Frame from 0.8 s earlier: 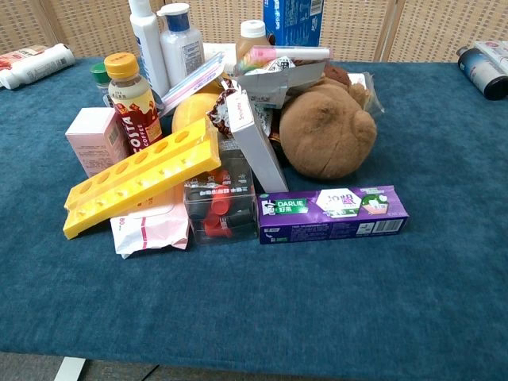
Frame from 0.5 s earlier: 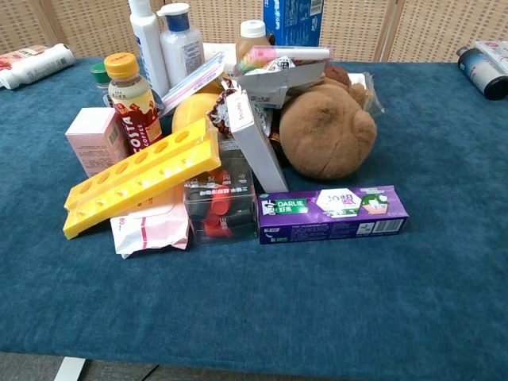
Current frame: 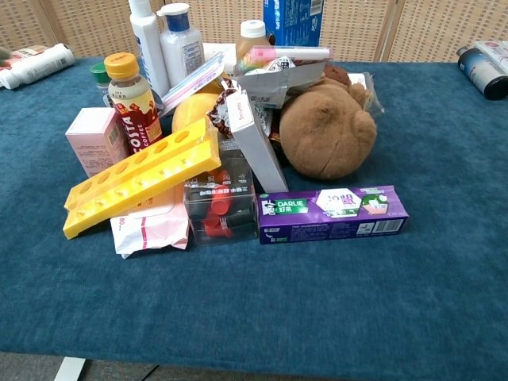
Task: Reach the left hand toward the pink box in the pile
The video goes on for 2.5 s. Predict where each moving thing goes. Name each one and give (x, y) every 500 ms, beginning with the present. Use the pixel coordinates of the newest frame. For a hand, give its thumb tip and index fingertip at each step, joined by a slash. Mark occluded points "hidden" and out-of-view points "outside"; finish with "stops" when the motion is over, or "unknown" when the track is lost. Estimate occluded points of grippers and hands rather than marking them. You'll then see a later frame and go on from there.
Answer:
pink box: (99, 144) (99, 144) (98, 141) (76, 101) (37, 29) (24, 2)
left robot hand: outside outside (102, 162)/(115, 98) (87, 120)/(84, 70) (58, 71)/(44, 20) outside

